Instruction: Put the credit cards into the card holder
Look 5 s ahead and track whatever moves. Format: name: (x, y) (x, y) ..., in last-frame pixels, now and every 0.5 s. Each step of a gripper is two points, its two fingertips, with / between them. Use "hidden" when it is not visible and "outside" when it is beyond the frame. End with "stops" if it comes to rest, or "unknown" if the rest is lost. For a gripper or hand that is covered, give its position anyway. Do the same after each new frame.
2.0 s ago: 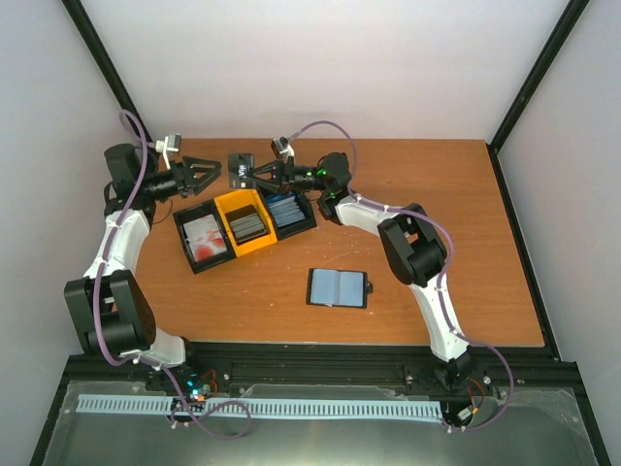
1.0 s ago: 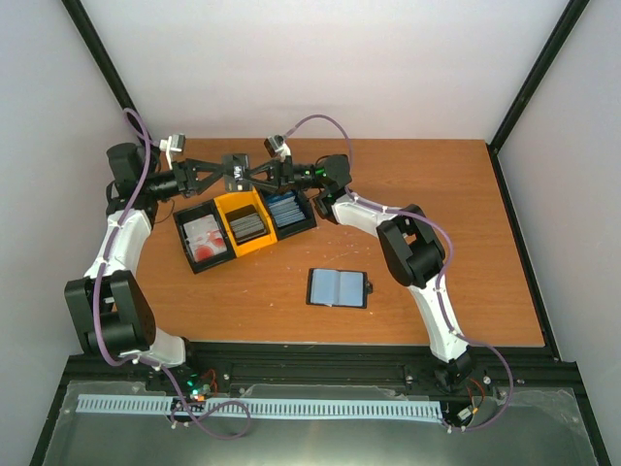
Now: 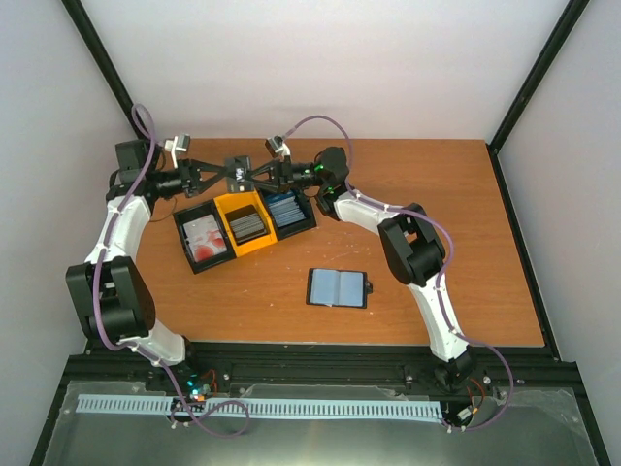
black VIP card: (239, 175) (240, 175) (238, 182) (241, 183) (232, 179) (242, 179) (288, 183) (328, 194) (332, 197) (336, 200) (340, 238)
black VIP card: (238, 174) (239, 174) (237, 180) (239, 181) (228, 175) (227, 174) (232, 182) (239, 207) (244, 209) hidden hidden
robot's left gripper: (227, 173)/(227, 172) (229, 174)/(229, 172) (237, 178)/(238, 176) (237, 176)/(237, 176) (225, 170)/(225, 169) (221, 169)/(221, 169) (241, 180)/(242, 180) (232, 203)/(233, 203) (230, 199)/(235, 203) (232, 190)/(248, 201) (237, 190)/(269, 195)
robot's right gripper: (244, 180)/(244, 181) (245, 181)/(245, 181) (242, 187)/(242, 187) (241, 183)/(241, 187) (240, 182)/(241, 184) (244, 186)/(244, 186) (294, 181)/(294, 181) (332, 200)/(333, 200) (338, 201)/(338, 201) (341, 201)/(341, 201) (348, 243)/(348, 243)

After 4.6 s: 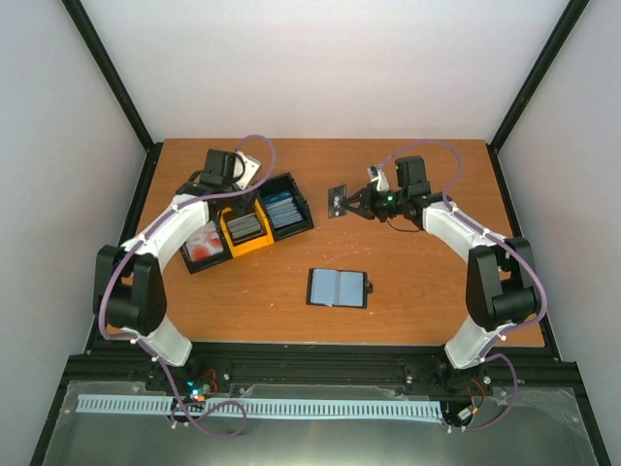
black VIP card: (337, 201) (341, 246) (345, 286) (342, 286) (338, 286) (342, 285) (345, 285) (340, 285) (339, 283) (343, 277) (334, 268)
robot's left gripper: (235, 186)/(254, 197) (237, 195)/(268, 197) (262, 247)/(282, 243) (288, 285)/(304, 281) (301, 289)/(310, 288) (303, 286)/(308, 285) (303, 286)/(308, 285) (303, 286)/(308, 286) (302, 286)/(307, 285) (293, 283)/(302, 283) (293, 250)/(312, 249)
robot's right gripper: (343, 205)/(343, 205) (346, 254)/(346, 254) (350, 289)/(350, 289) (346, 287)/(346, 287) (342, 291)/(342, 291) (340, 290)/(340, 290) (349, 290)/(349, 290) (344, 288)/(344, 288) (339, 286)/(340, 286) (346, 281)/(346, 281) (337, 271)/(337, 271)

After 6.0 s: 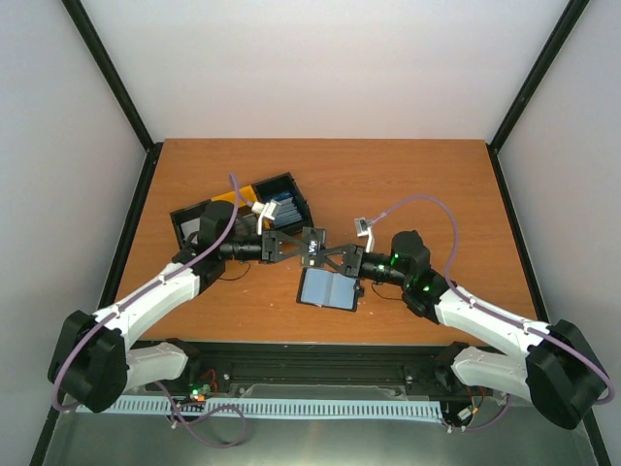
black VIP card: (312, 248) (319, 266) (325, 284) (325, 285) (327, 285) (330, 286) (329, 286) (325, 284) (322, 283) stops
robot's left gripper: (306, 247)/(306, 247) (308, 267)/(308, 267) (320, 283)/(321, 283) (322, 284)/(322, 284) (324, 284)/(324, 284) (327, 285)/(327, 285) (323, 284)/(323, 284) (320, 283)/(321, 283) stops
robot's right gripper: (318, 253)/(321, 255) (339, 276)/(353, 283) (344, 288)/(352, 291) (339, 287)/(348, 290) (350, 294)/(360, 297) (350, 296)/(358, 298) (350, 296)/(357, 298) (349, 296)/(356, 298) (348, 296)/(355, 297) stops

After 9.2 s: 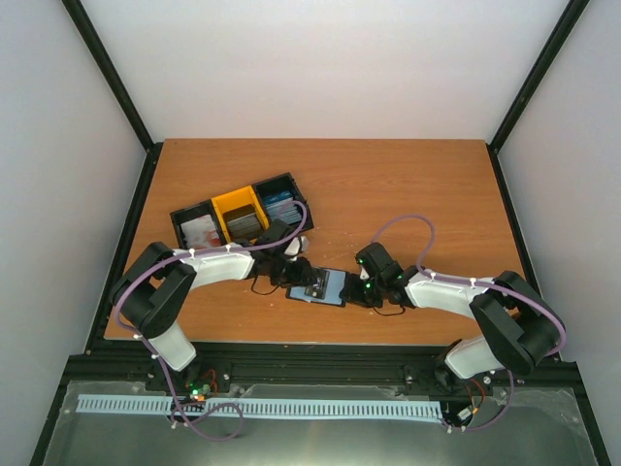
black VIP card: (316, 282) (324, 284) (327, 285) (330, 285) stops
robot's left gripper: (307, 283)/(317, 282) (314, 286)/(322, 286) (320, 284)/(328, 284) (324, 286)/(332, 286) (302, 259)/(320, 259) (268, 293)/(289, 288) (281, 291)/(295, 287) (282, 293)/(289, 291) (266, 293)/(273, 290) (268, 292)/(274, 290) (274, 286)/(281, 284)
robot's right gripper: (340, 296)/(346, 297) (340, 296)/(346, 297) (340, 296)/(346, 297) (341, 296)/(346, 297) (354, 282)/(364, 284) (319, 269)/(338, 269) (305, 279)/(326, 278) (293, 282)/(313, 280) (295, 286)/(312, 285) (306, 284)/(314, 283) (317, 285)/(324, 285)

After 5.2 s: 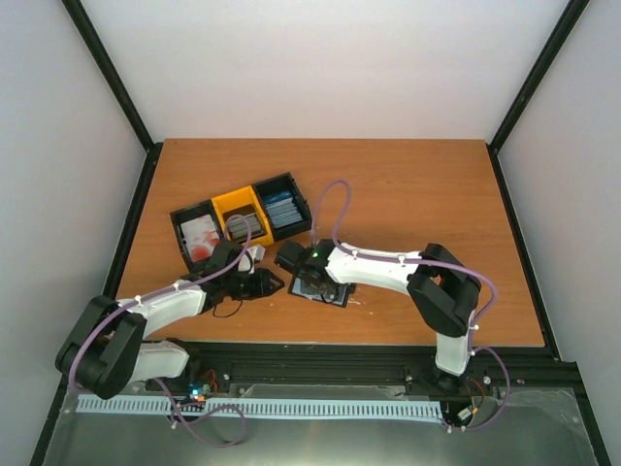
robot's left gripper: (275, 286)/(283, 283) (276, 279)/(287, 276) (276, 278)/(288, 275) (276, 277)/(287, 275) (263, 243)/(277, 239) (248, 188)/(263, 190) (237, 200)/(249, 210) (233, 213)/(240, 221) (233, 209)/(241, 217) (237, 212)/(241, 215) (238, 212)/(242, 216)
robot's right gripper: (318, 283)/(330, 283) (343, 285)/(356, 286) (323, 284)/(333, 285) (336, 291)/(346, 291) (339, 269)/(349, 270) (358, 239)/(368, 240) (365, 236)/(374, 237) (366, 234)/(376, 235) stops

